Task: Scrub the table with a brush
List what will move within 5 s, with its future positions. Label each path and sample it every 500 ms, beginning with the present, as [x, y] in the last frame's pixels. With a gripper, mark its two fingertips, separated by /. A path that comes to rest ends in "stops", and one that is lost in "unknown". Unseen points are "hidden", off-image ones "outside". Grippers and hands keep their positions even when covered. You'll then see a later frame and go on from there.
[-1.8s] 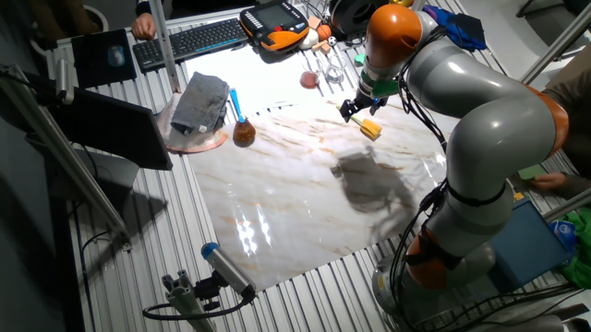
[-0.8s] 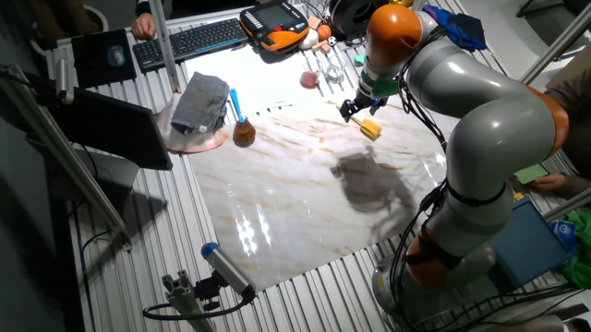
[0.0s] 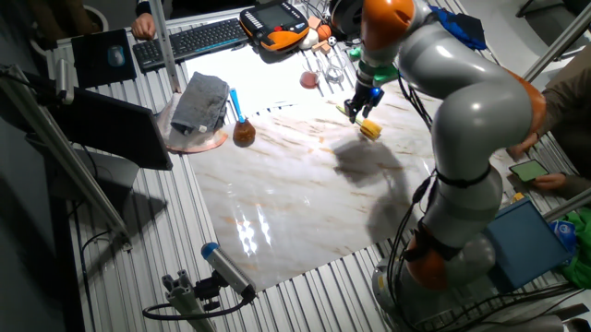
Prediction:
gripper: [350, 122]/[363, 117] [356, 121]/[358, 120] [357, 120]/[357, 120] [357, 120]/[357, 120] [357, 120]/[357, 120] [357, 120]/[357, 120] [357, 120]/[357, 120] [352, 118]/[358, 115] [350, 113]/[355, 109] stops

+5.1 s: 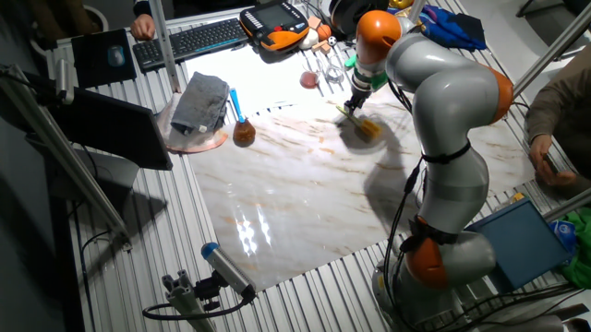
yellow sponge brush with green handle: [363, 125] [363, 125] [363, 125] [363, 125] [363, 125] [364, 125] [362, 125] [359, 127] [354, 130] [348, 134] [344, 135]
gripper: [348, 116]/[356, 109] [349, 114]/[355, 111] [347, 114]/[356, 108] [346, 116]/[355, 110] [346, 118]/[355, 112] [349, 120]/[354, 116] [351, 117]/[353, 116] [349, 120]/[352, 119] [344, 126]/[347, 125] [339, 127]/[342, 127] [338, 128]/[341, 128]

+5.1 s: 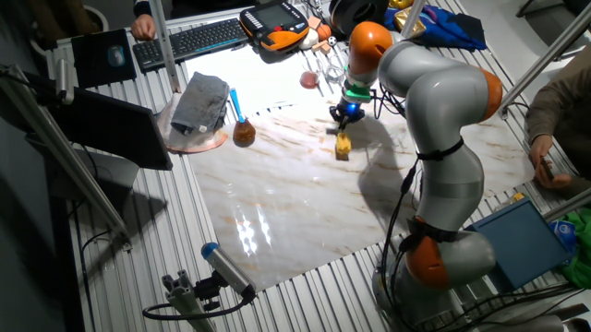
yellow sponge brush with green handle: [344, 136] [341, 136] [339, 134] [338, 135] [338, 136] [337, 137] [338, 139] [335, 138] [329, 135] [328, 130] [323, 130]
gripper: [338, 128]/[341, 128] [339, 126]/[342, 126] [340, 127]/[342, 128] [339, 127]/[342, 128] [340, 127]/[342, 127] [337, 128]/[340, 129] [340, 129]/[342, 130] [338, 130]/[340, 131] [332, 127]/[335, 128] [332, 123]/[334, 124] [327, 123]/[329, 124]

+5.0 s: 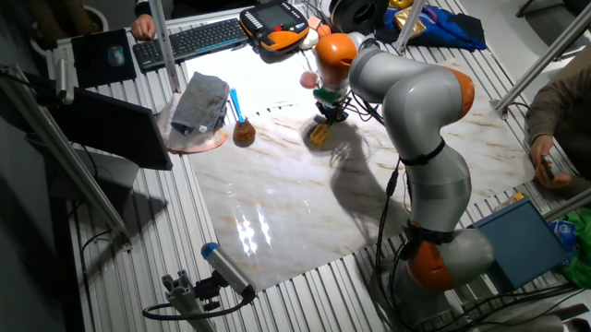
yellow sponge brush with green handle: [323, 130] [319, 136] [321, 139] [322, 142] [327, 141] [329, 136] [323, 129] [321, 128] [324, 135] [328, 140] [335, 144]
gripper: [328, 122]/[330, 124] [324, 128]/[327, 129] [323, 135]/[325, 137] [325, 137]/[328, 138] [332, 132]/[334, 133] [332, 127]/[334, 128] [328, 122]/[330, 124] [326, 123]/[327, 125] [328, 130]/[330, 132] [332, 134]/[334, 135] [338, 137]/[340, 137]

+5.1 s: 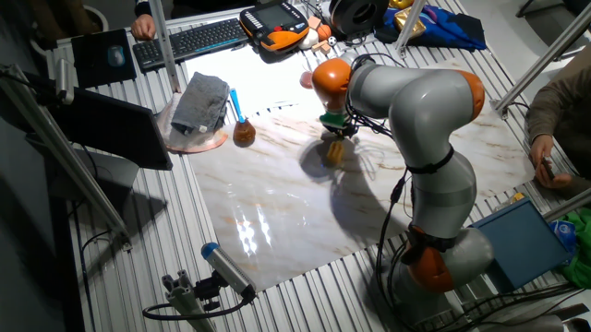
yellow sponge brush with green handle: [337, 145] [335, 147] [324, 146] [319, 142] [321, 138] [325, 134] [330, 132] [335, 130] [343, 133] [348, 137] [349, 140]
gripper: [339, 137]/[341, 138] [336, 138]/[339, 138] [329, 139]/[331, 140] [322, 137]/[325, 139] [327, 131]/[329, 133] [331, 127]/[333, 128] [334, 124]/[336, 125] [338, 123]/[340, 124] [345, 126]/[348, 127] [351, 131]/[353, 132] [347, 135]/[350, 135]

